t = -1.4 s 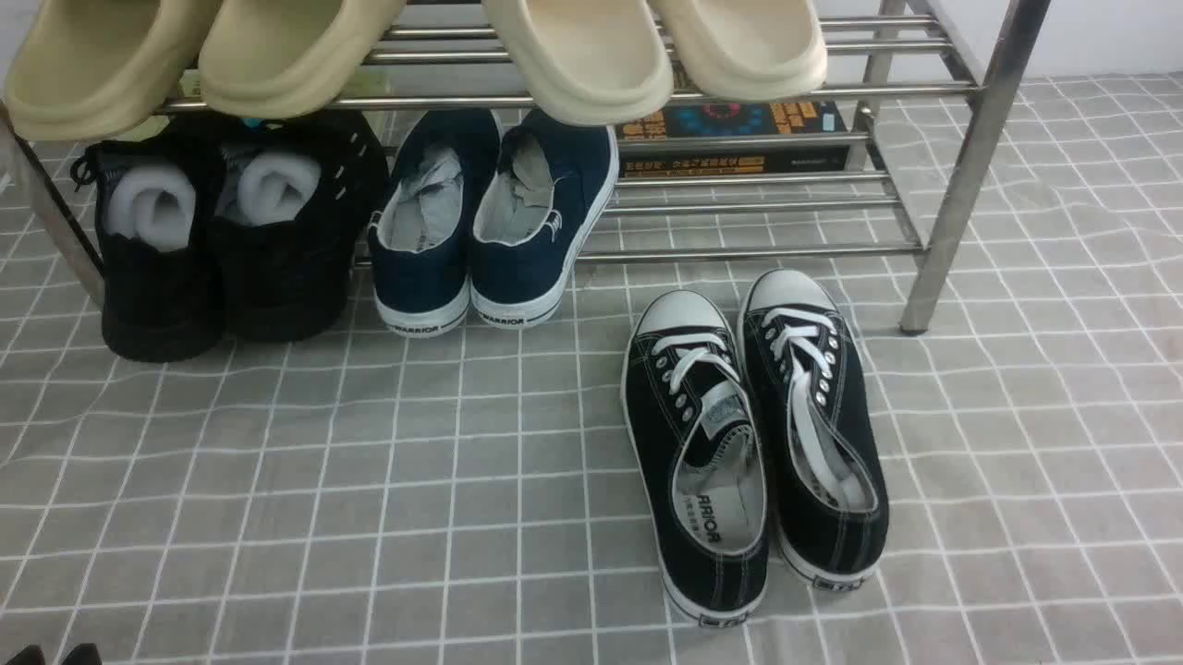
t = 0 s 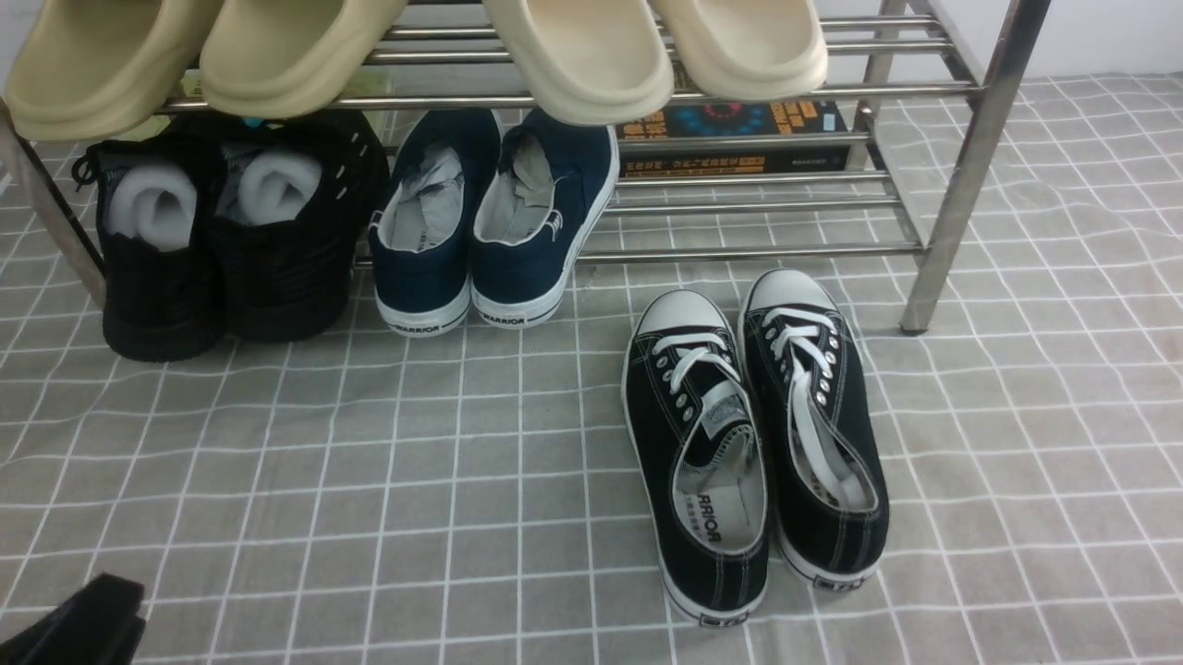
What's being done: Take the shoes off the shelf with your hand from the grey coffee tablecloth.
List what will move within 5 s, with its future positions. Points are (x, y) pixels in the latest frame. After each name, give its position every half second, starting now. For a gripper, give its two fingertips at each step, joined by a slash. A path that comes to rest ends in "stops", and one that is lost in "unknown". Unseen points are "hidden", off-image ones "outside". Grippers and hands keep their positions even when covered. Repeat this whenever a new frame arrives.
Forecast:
black knit sneaker: (161, 238) (161, 238) (161, 238) (161, 238) (164, 241) (161, 264) (113, 355) (90, 511) stops
black knit sneaker: (294, 222) (294, 222) (294, 222) (294, 222) (294, 222) (299, 224) (317, 234) (312, 238) (312, 240) (311, 250) (309, 260)
robot's left gripper: (128, 626)/(126, 595) (68, 380)/(68, 380) (92, 259)/(116, 195) (97, 266)/(118, 197) (124, 306)/(149, 247) (147, 313)/(148, 312) outside outside outside (216, 274)/(261, 213) (263, 293)/(276, 276)

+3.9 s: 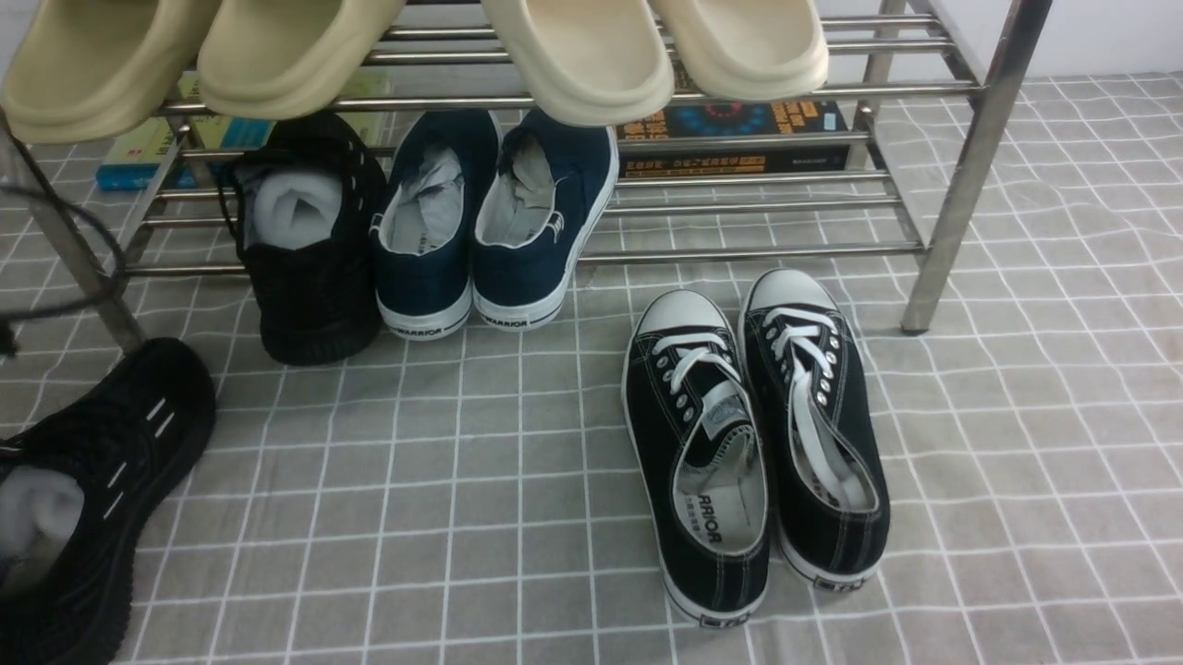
black knit sneaker: (312, 238) (311, 248) (310, 259) (296, 311) (250, 478) (252, 508) stops
robot's left gripper: outside (200, 279)/(247, 216) (256, 297)/(279, 265) (238, 320)/(239, 318) (165, 496)/(167, 495) (182, 553)/(185, 551) (106, 492)/(175, 465) (63, 599)/(63, 598) (33, 590)/(34, 590) (53, 649)/(57, 649) outside

